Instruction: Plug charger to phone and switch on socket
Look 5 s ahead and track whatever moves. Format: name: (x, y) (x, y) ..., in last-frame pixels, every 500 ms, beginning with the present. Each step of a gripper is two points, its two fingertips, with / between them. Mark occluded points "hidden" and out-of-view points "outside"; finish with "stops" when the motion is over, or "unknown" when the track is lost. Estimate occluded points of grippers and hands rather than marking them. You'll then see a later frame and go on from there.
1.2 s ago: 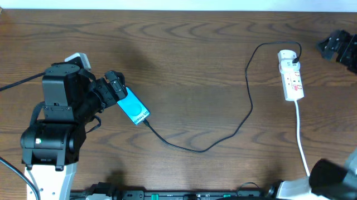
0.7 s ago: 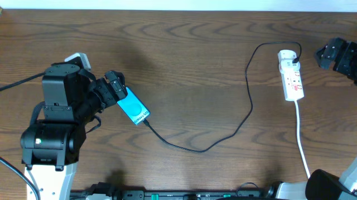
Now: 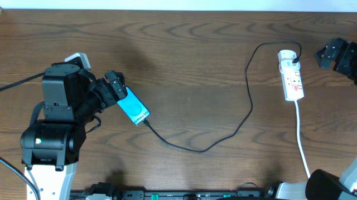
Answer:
robot's left gripper: (94, 88)/(122, 76) (92, 97)/(120, 85) (87, 116)/(115, 107) (89, 107)/(114, 104) (92, 118)/(115, 111) (92, 118)/(116, 111) (91, 117)/(117, 112) stops
robot's right gripper: (316, 55)/(349, 68) (317, 55)/(349, 68) (317, 55)/(349, 68) (317, 55)/(349, 68) (317, 55)/(349, 68) (317, 55)/(349, 68) (317, 55)/(349, 68) (317, 55)/(349, 68) (317, 55)/(349, 68) (317, 55)/(349, 68) (313, 39)/(351, 46)

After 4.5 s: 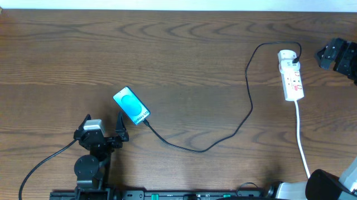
robot's right gripper: (317, 55)/(349, 68) (311, 37)/(349, 43) (272, 64)/(312, 55) (259, 101)/(297, 92) (250, 115)/(281, 107) (260, 113)/(291, 114) stops

